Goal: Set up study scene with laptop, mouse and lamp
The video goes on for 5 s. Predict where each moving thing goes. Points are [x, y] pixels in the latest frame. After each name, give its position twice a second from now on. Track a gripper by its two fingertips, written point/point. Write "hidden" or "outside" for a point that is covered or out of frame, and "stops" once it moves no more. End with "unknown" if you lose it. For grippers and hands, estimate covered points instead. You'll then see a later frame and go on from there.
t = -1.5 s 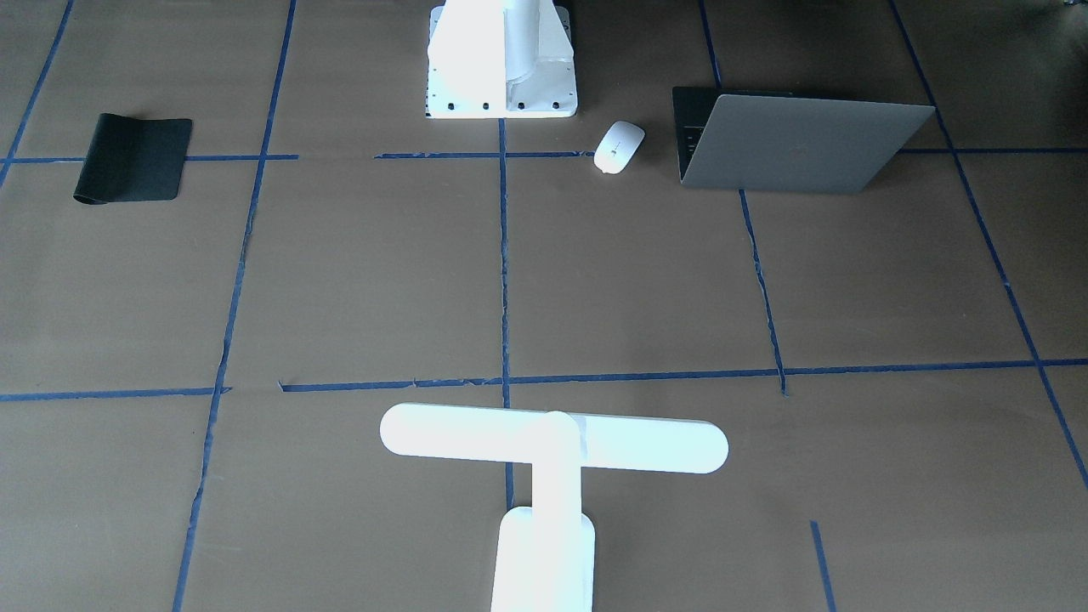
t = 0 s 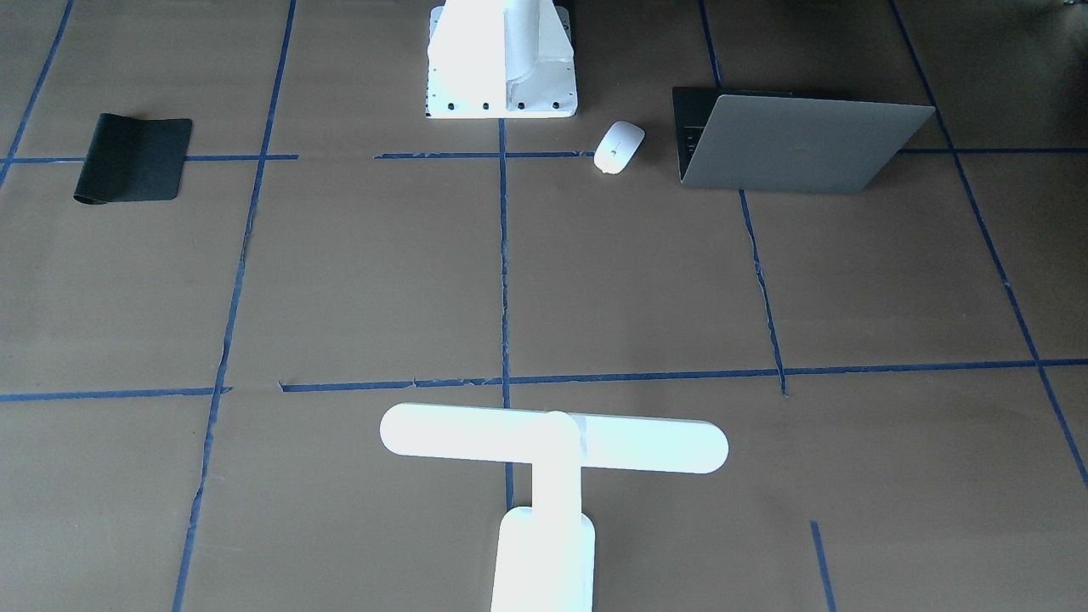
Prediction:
robot's left gripper: outside outside outside/[1081, 93] [991, 37]/[953, 71] [928, 52]/[906, 96] [863, 73]/[847, 118] [847, 84]/[835, 130] [840, 89]/[828, 135] [828, 92]/[815, 137] [824, 100]/[815, 133] [831, 115]/[830, 119]

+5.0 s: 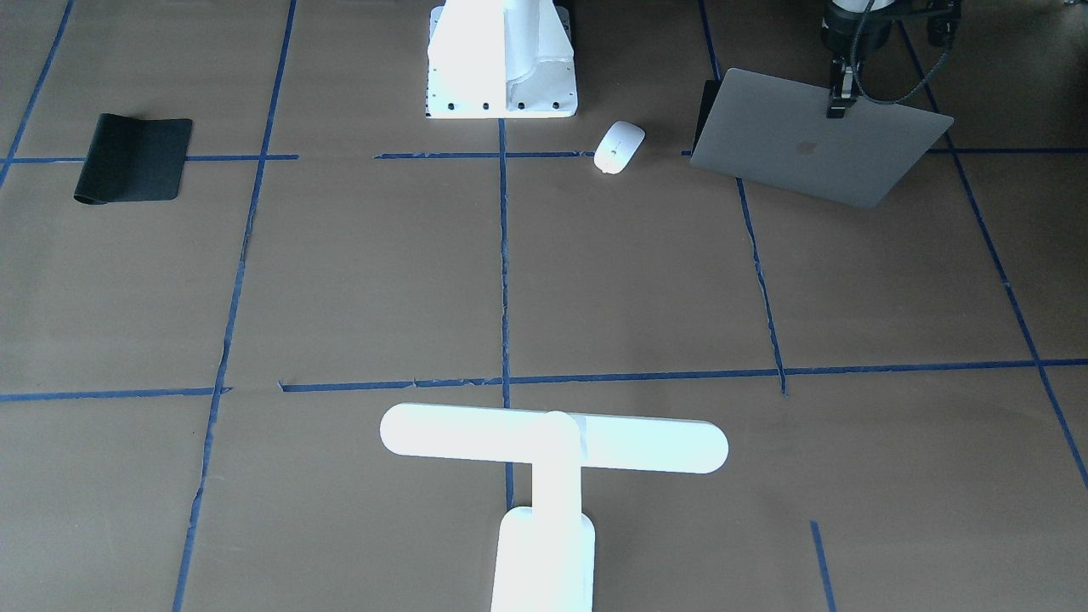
grey laptop: [814, 138] [813, 198] [811, 257] [752, 291] [672, 307] [622, 317] [572, 326] [546, 327] [536, 323] stops
robot's left gripper: [834, 116]/[834, 119] [873, 141]/[874, 144] [862, 225]/[863, 228] [795, 280]/[796, 283] [676, 291]/[677, 294] [593, 312]/[594, 315] [573, 324]/[574, 328] [553, 315]/[554, 318] [548, 314]/[549, 317] [550, 306]/[552, 326] [606, 249]/[591, 302]

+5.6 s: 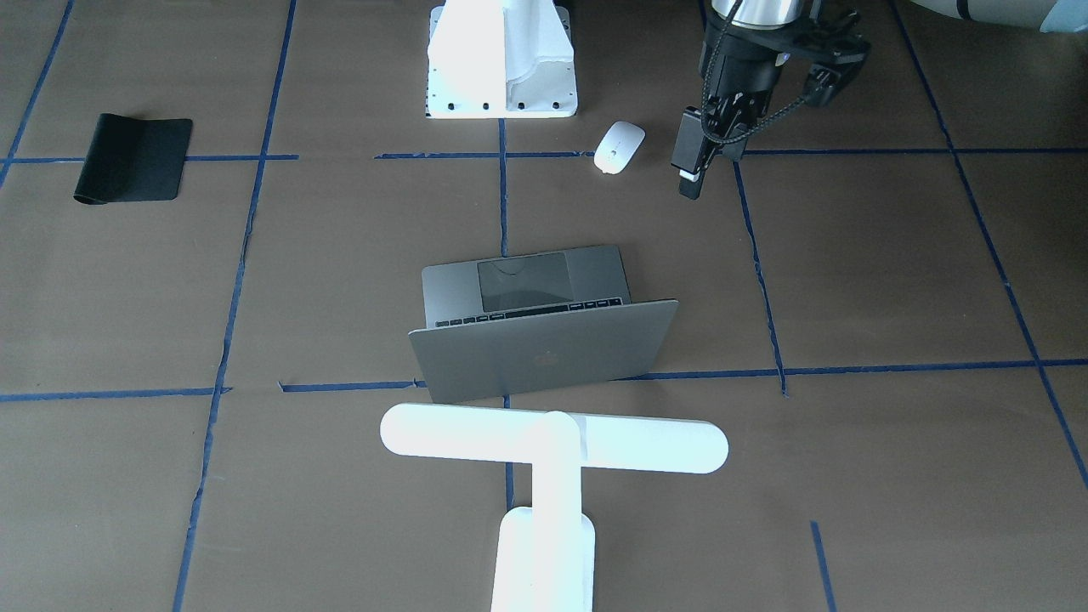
black mouse pad: [134, 158] [134, 158] [134, 158] [134, 158] [134, 158] [134, 158] [133, 157] [129, 154] [124, 152] [133, 158] [182, 191]
robot's left gripper: [725, 165]/[686, 200] [767, 141]/[714, 167] [755, 126]/[701, 148] [730, 118]/[675, 140] [722, 117]/[668, 138] [715, 115]/[661, 136] stops
robot's right gripper: outside outside outside [89, 170]/[34, 167] [103, 162]/[49, 161] [115, 159]/[62, 158] [113, 153]/[60, 151] [112, 153]/[67, 151] [87, 139]/[85, 139] [87, 137]/[86, 138] [138, 173]/[138, 173]

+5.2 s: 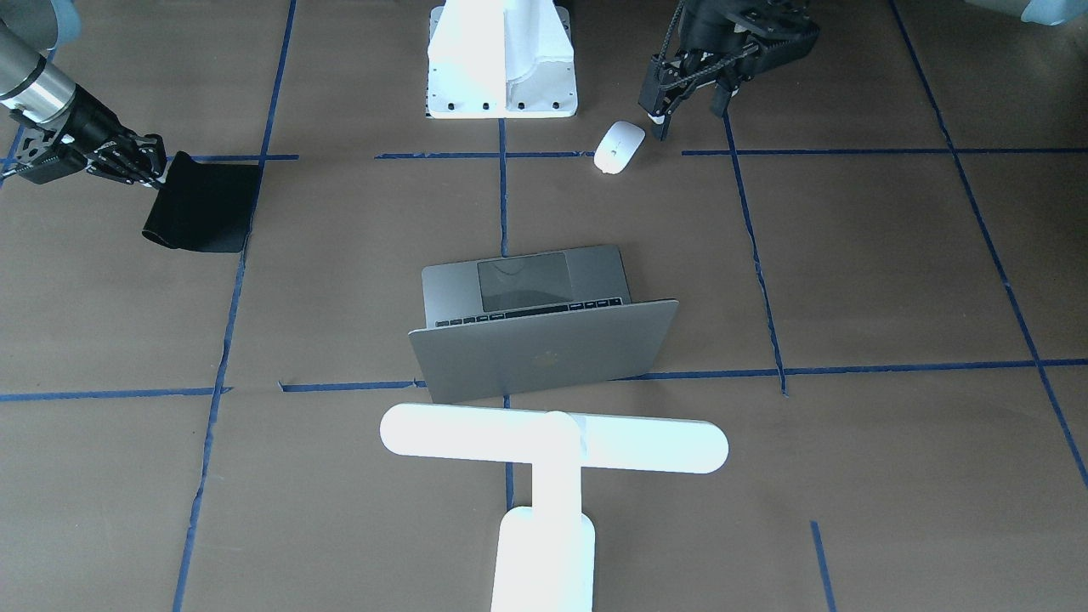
black mouse pad: [204, 206] [284, 246] [345, 283] [367, 310] [369, 316] stops
robot's left gripper: [713, 118]/[658, 139] [713, 119]/[658, 140] [713, 120]/[658, 141] [711, 119]/[656, 140] [710, 119]/[655, 139] [710, 120]/[655, 139] [699, 115]/[642, 131] [684, 111]/[628, 116] [653, 128]/[601, 125] [647, 135]/[596, 127] [647, 142]/[597, 134]
robot's right gripper: [168, 189]/[167, 190] [253, 231]/[252, 231] [319, 265]/[318, 265] [331, 291]/[330, 292] [338, 308]/[335, 308] [338, 307]/[296, 316] [299, 302]/[234, 307] [203, 290]/[125, 296] [70, 276]/outside [35, 273]/outside [31, 272]/outside

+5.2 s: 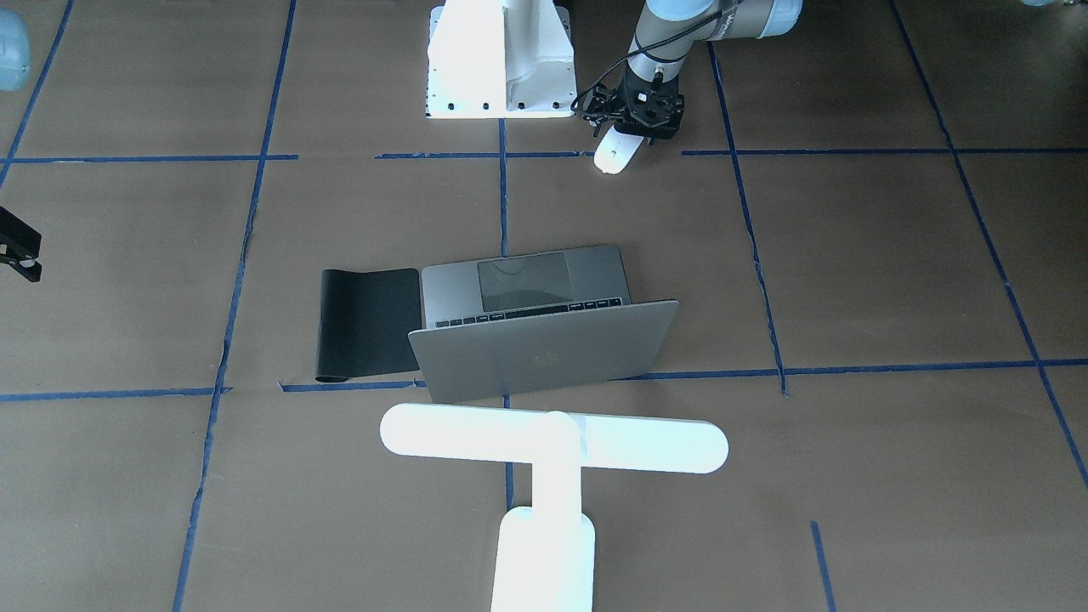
white computer mouse: [619, 146] [619, 146] [617, 146] [615, 146] [610, 146] [604, 149] [519, 190] [430, 232] [364, 272] [367, 299] [372, 305]
robot's left gripper: [647, 143]/[597, 136] [642, 148]/[593, 141] [639, 150]/[591, 143] [628, 151]/[595, 147] [626, 145]/[593, 140] [621, 149]/[584, 146] [535, 188]/[496, 184] [435, 229]/[392, 227] [383, 272]/[339, 270] [392, 298]/[349, 297] [397, 301]/[355, 301]
robot's right gripper: [30, 273]/outside [29, 274]/outside [29, 274]/outside [29, 274]/outside [29, 274]/outside [26, 271]/outside outside outside stops

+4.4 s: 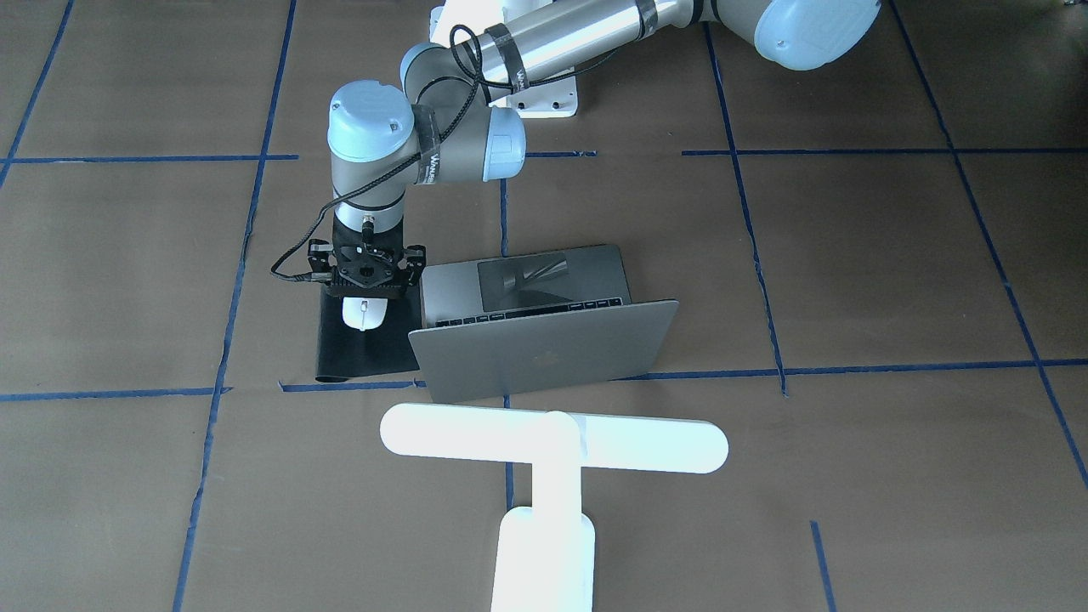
robot's left gripper: [389, 295]/[346, 293] [397, 301]/[355, 300] [400, 299]/[349, 301] [407, 306]/[342, 310] [499, 296]/[434, 300] [655, 235]/[591, 230] [832, 206]/[768, 201] [1041, 226]/[973, 221] outside outside outside

